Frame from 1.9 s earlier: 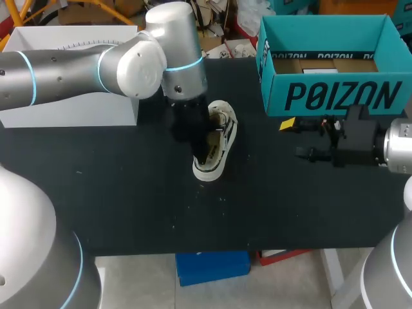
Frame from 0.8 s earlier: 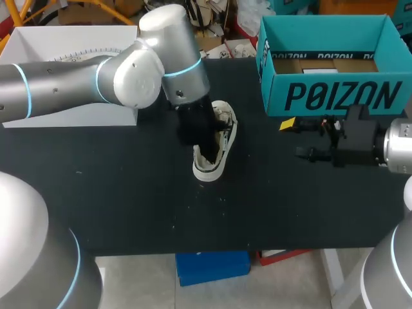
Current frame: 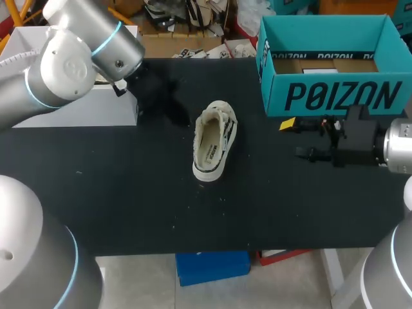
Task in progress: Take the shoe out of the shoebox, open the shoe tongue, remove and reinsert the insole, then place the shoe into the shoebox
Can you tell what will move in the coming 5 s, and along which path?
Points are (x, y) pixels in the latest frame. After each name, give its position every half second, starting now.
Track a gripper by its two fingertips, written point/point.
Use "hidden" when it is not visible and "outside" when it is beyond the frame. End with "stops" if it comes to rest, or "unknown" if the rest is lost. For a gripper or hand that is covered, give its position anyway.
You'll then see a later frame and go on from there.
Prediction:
robot's left gripper: (192, 125)/(192, 125) (194, 109)/(194, 109) (209, 110)/(209, 110) (218, 120)/(218, 120) (215, 124)/(215, 125) (198, 110)/(181, 125) (192, 104)/(167, 128) (185, 91)/(170, 122) (163, 99)/(158, 127) (151, 107)/(146, 136) (150, 107)/(145, 136)

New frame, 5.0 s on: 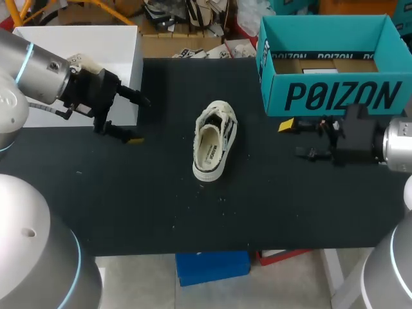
robot's right gripper: (281, 128)/(292, 150) (265, 116)/(285, 133) (246, 111)/(274, 120) (240, 114)/(272, 113) (229, 119)/(263, 114) (222, 123)/(254, 114) (222, 122)/(254, 115) (218, 124)/(250, 121) (226, 127)/(240, 126) (224, 123)/(238, 122) (221, 117)/(236, 116)

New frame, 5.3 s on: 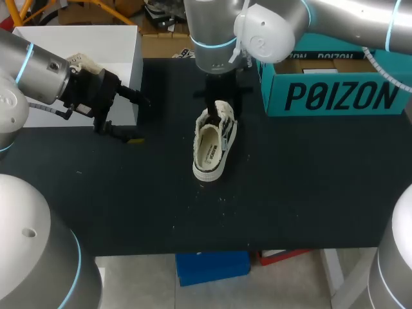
black and white canvas shoe: (215, 140) (215, 140) (215, 140) (215, 140) (214, 140) (214, 140) (214, 127) (220, 99) (228, 86) (240, 79) (269, 63)
robot's right gripper: (219, 119)/(233, 118) (217, 127)/(231, 127) (220, 133)/(233, 133) (220, 140)/(232, 140) (225, 142)/(225, 142) (225, 142)/(225, 142) (225, 129)/(225, 129) (234, 92)/(234, 92) (243, 77)/(244, 77) (252, 76)/(252, 76) (269, 51)/(269, 50)

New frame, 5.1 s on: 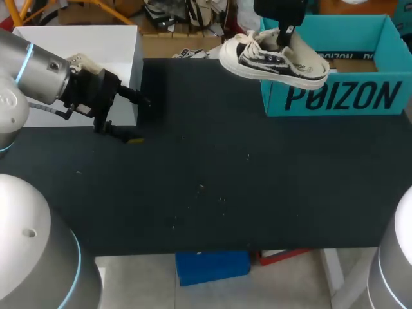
black and white canvas shoe: (274, 59) (277, 55) (297, 54) (323, 48) (333, 42) (340, 40) (333, 55) (332, 64) (331, 69) (329, 74) (328, 76)
robot's right gripper: (281, 49)/(281, 49) (284, 45)/(284, 45) (302, 44)/(302, 44) (325, 36)/(325, 36) (347, 24)/(347, 24) (342, 28)/(342, 28) (334, 45)/(334, 45) (333, 57)/(333, 57) (330, 64)/(330, 64) (329, 71)/(329, 71) (328, 75)/(327, 72)

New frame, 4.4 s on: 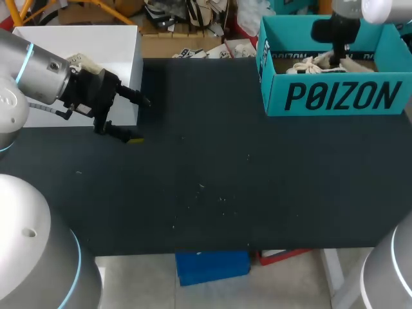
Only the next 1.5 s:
robot's right gripper: (329, 69)/(329, 69) (328, 74)/(328, 73) (334, 70)/(333, 66) (343, 47)/(342, 42)

